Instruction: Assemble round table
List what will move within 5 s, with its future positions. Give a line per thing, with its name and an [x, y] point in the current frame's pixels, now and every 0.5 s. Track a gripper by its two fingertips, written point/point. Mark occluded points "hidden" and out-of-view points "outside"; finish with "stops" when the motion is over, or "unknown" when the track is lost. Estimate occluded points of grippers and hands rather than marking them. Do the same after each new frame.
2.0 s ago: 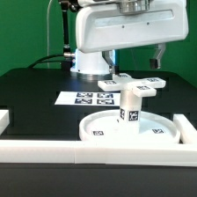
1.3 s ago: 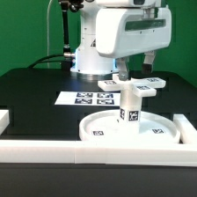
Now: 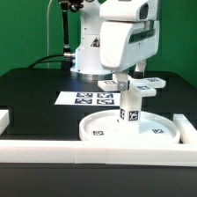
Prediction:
gripper: [125, 89]/[137, 81] [127, 88]/[135, 82] [123, 87]/[136, 83] [121, 86]/[143, 84] [121, 84]/[144, 86] [122, 84]/[143, 87] [127, 84]/[139, 88] [132, 84]/[133, 88] [134, 84]/[130, 88] [138, 67]/[137, 73] [134, 70]/[144, 76]

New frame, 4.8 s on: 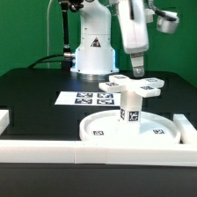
gripper: [137, 68]/[139, 74] [130, 70]/[153, 74] [125, 71]/[156, 72] [124, 71]/[159, 69] [122, 74]/[153, 69] [126, 76]/[144, 70] [127, 78]/[136, 71] [128, 87]/[136, 79] [128, 92]/[136, 82] [128, 90]/[134, 84] [124, 89]/[138, 84]

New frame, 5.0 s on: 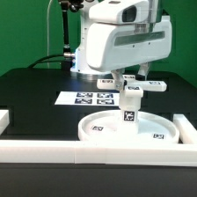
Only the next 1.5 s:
gripper: [124, 89]/[138, 84] [122, 88]/[143, 85] [122, 86]/[145, 87] [116, 79]/[150, 80]

